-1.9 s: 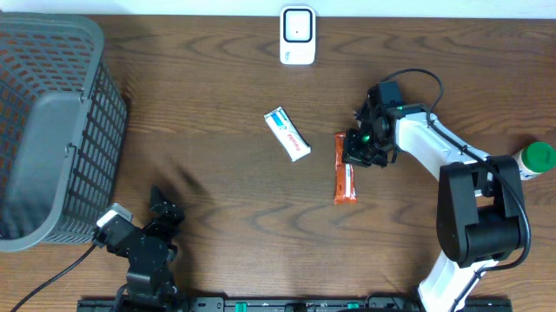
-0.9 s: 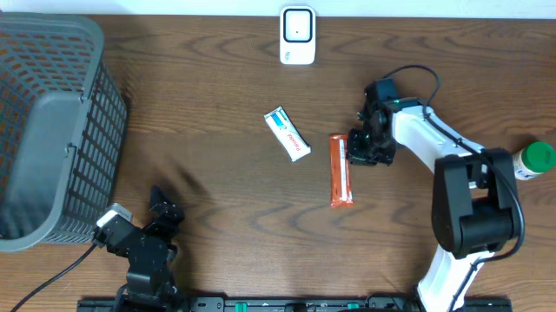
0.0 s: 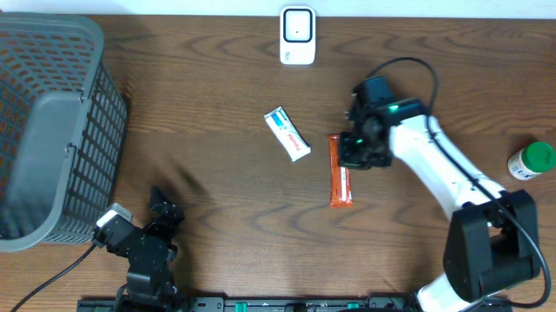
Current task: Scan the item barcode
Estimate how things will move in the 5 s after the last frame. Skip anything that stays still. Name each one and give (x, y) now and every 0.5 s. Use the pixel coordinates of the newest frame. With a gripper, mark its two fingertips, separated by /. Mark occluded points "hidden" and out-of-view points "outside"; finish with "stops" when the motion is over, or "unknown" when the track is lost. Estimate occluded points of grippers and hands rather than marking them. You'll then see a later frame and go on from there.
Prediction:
orange-red snack bar: (340, 170) (340, 170) (341, 170) (344, 169) (347, 169) (351, 168) (350, 167) (351, 163) (356, 157) (347, 172) (342, 181)
robot's right gripper: (346, 163)/(346, 163) (323, 179)/(323, 179) (332, 200)/(332, 200) (356, 201)/(362, 201) (330, 177)/(370, 172) (343, 178)/(377, 166) (351, 181)/(371, 173) (353, 177)/(353, 177) (361, 158)/(361, 158) (346, 176)/(346, 176) (346, 195)/(348, 194)

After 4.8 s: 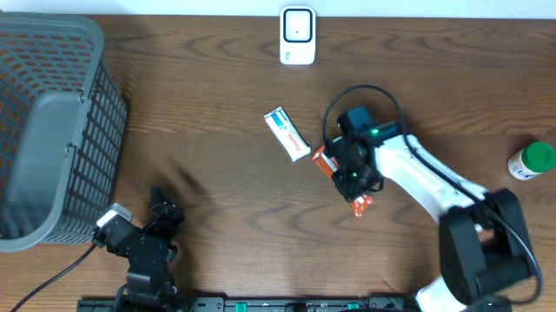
orange-red snack bar: (342, 179) (342, 182) (344, 184) (350, 181) (313, 179) (301, 184) (304, 191) (306, 197) stops
robot's right gripper: (348, 191)/(348, 191) (335, 201)/(359, 187) (346, 199)/(359, 191) (358, 192)/(358, 192) (319, 181)/(319, 181) (311, 190)/(311, 190) (322, 186)/(322, 186) (316, 208)/(319, 205) (293, 201)/(316, 178) (306, 175)/(306, 175) (306, 193)/(306, 193)

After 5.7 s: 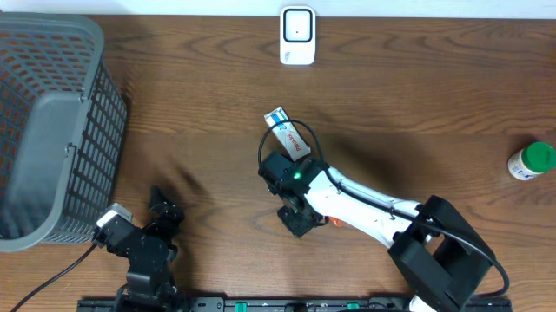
orange-red snack bar: (309, 199) (309, 197) (311, 192) (311, 192) (309, 192) (308, 191) (312, 188) (307, 177) (298, 176) (290, 183) (296, 110)
robot's right gripper: (306, 222)/(306, 222) (326, 214)/(326, 214) (309, 208)/(337, 206) (315, 198)/(354, 213) (321, 196)/(355, 215) (329, 200)/(334, 203) (340, 196)/(340, 196) (345, 168)/(345, 168) (330, 183)/(330, 183) (326, 185)/(326, 185) (332, 136)/(332, 136)

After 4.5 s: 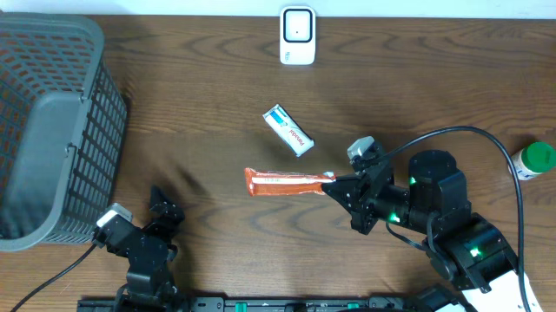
orange-red snack bar: (290, 183) (296, 110) (299, 32) hidden (279, 42) (280, 33) (341, 27) hidden (553, 107) (549, 124) (531, 134)
robot's right gripper: (326, 185)/(326, 185) (332, 136)/(332, 136) (330, 33)/(330, 33) (331, 7)/(331, 7) (288, 59)/(288, 59) (289, 51)/(289, 51) (331, 19)/(331, 19) (499, 16)/(499, 16) outside outside outside

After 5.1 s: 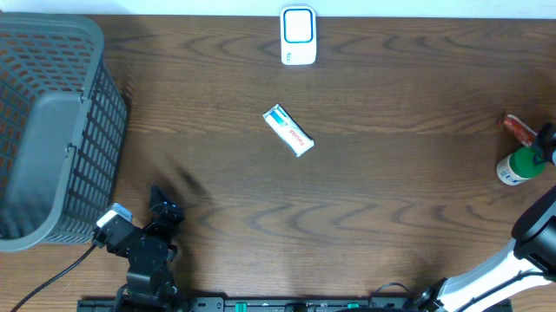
white Panadol box: (288, 130) (288, 130) (288, 130) (288, 130) (288, 130) (281, 132) (270, 136) stops
robot's right gripper: outside outside (414, 58)/(450, 60) (299, 112)/(299, 112) (300, 110)/(300, 110) (301, 136)/(301, 136) (268, 145)/(268, 145) (270, 100)/(270, 100) (245, 113)/(247, 112) (262, 96)/(262, 96) (265, 102)/(265, 102)

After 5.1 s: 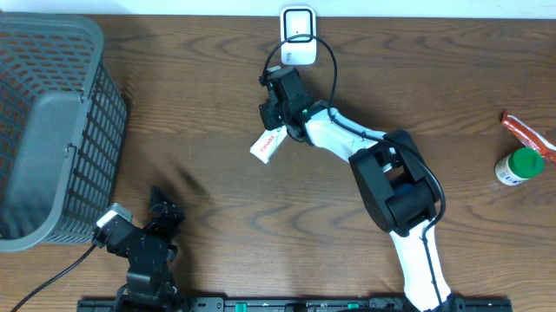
white Panadol box: (272, 138) (279, 138) (279, 138) (279, 138) (279, 143) (278, 153) (276, 154) (276, 154) (276, 154) (283, 160) (292, 167)
robot's right gripper: (268, 105)/(268, 105) (298, 114)/(298, 114) (292, 93)/(292, 93) (289, 108)/(289, 108) (292, 123)/(292, 123) (297, 157)/(297, 157) (282, 150)/(303, 143) (260, 139)/(288, 121) (251, 153)/(278, 131) (262, 147)/(274, 137) (281, 150)/(302, 149)

